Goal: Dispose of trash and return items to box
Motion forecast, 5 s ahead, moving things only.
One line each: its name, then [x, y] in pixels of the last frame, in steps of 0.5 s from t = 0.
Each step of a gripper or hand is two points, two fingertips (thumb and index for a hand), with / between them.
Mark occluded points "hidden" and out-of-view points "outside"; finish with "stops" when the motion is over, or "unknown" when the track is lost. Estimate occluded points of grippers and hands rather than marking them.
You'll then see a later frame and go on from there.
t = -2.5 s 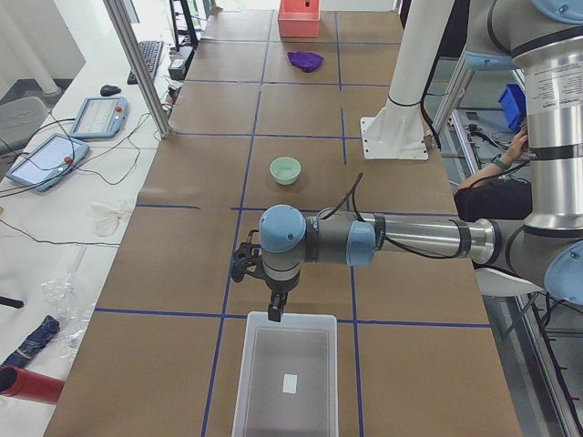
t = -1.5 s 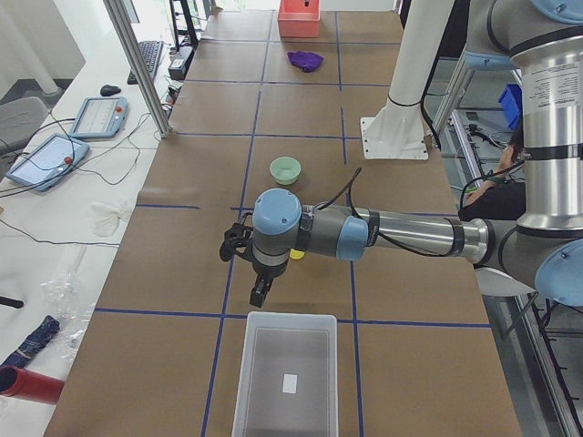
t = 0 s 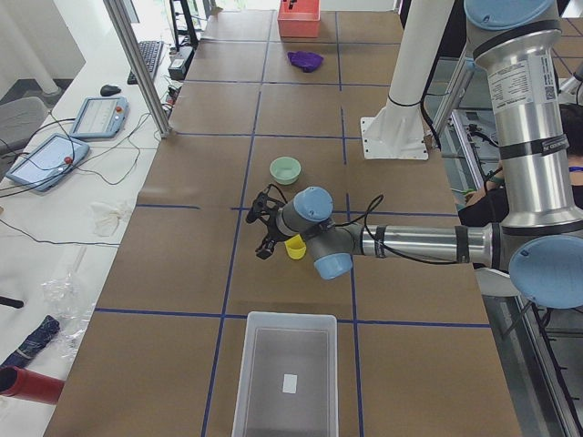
yellow cup: [295, 247] [295, 247] [295, 247] [295, 247] [297, 242] [298, 246] [294, 274] [290, 323] [297, 330] [303, 337] [308, 343]
seated person's hand: outside outside outside outside outside [505, 161]/[502, 153] outside outside outside outside [472, 191]/[464, 188]
robot's left gripper: [258, 251]/[270, 228] [273, 253]/[278, 237] [282, 255]/[286, 240] [289, 258]/[293, 246] [293, 250]/[293, 250] [294, 247]/[294, 247] [288, 274]/[289, 273] [279, 328]/[280, 328] [285, 346]/[285, 345] [294, 340]/[295, 339] [300, 342]/[303, 339]

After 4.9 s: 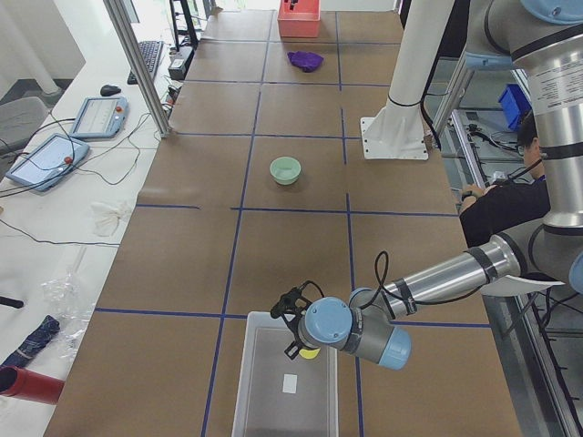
purple cloth: [305, 61] [305, 61] [305, 61] [305, 61] [305, 61] [305, 61] [302, 56] [299, 52] [297, 36] [299, 25] [302, 19]
robot's left gripper: [300, 341]/[302, 339] [294, 345]/[306, 333] [266, 317]/[290, 295] [248, 293]/[273, 272] [246, 285]/[271, 265] [245, 283]/[271, 263] [245, 282]/[271, 263] [245, 282]/[271, 262] [245, 280]/[270, 259] [246, 264]/[267, 239] [245, 256]/[265, 232]
robot's right gripper: [293, 13]/[288, 6] [293, 13]/[288, 6] [291, 13]/[286, 7] [297, 35]/[292, 27] [306, 49]/[300, 41] [302, 58]/[297, 51] [304, 60]/[301, 56] [303, 56]/[303, 56] [299, 27]/[299, 27] outside outside

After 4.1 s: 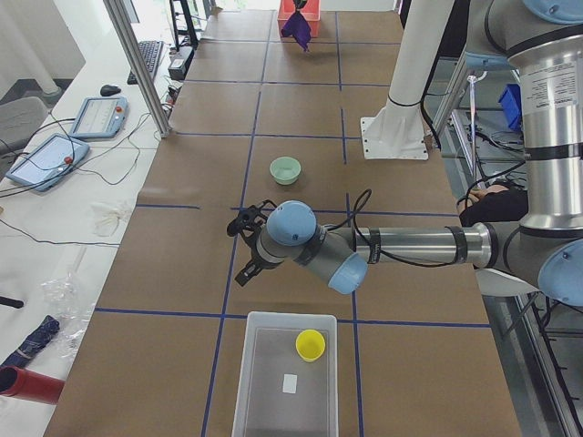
light green bowl: [285, 170] hidden hidden hidden [285, 170] [285, 170] [284, 170] [284, 170] [284, 168] [286, 166] [274, 186]
purple cloth: [297, 29] [300, 24] [303, 18] stops
robot's left gripper: [245, 278]/[269, 256] [246, 260]/[267, 235] [244, 256]/[265, 232] [242, 235]/[260, 211] [256, 199]/[266, 176] [278, 181]/[277, 163] [284, 180]/[282, 170] [288, 180]/[286, 172] [289, 183]/[287, 175] [291, 183]/[289, 177] [282, 168]/[282, 168]
robot's right gripper: [299, 20]/[298, 20] outside outside outside outside stops

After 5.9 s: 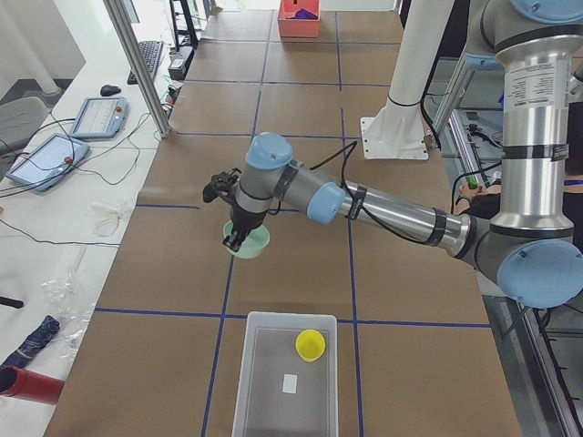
light green bowl: [246, 239] [267, 319] [283, 367] [288, 383] [294, 398] [296, 404] stops
robot's left gripper: [235, 251]/[235, 250] [251, 339]/[251, 338] [274, 388]/[275, 388] [289, 403]/[289, 402] [281, 406]/[291, 390] [247, 359]/[268, 330] [256, 320]/[273, 290] [275, 327]/[287, 294] stops

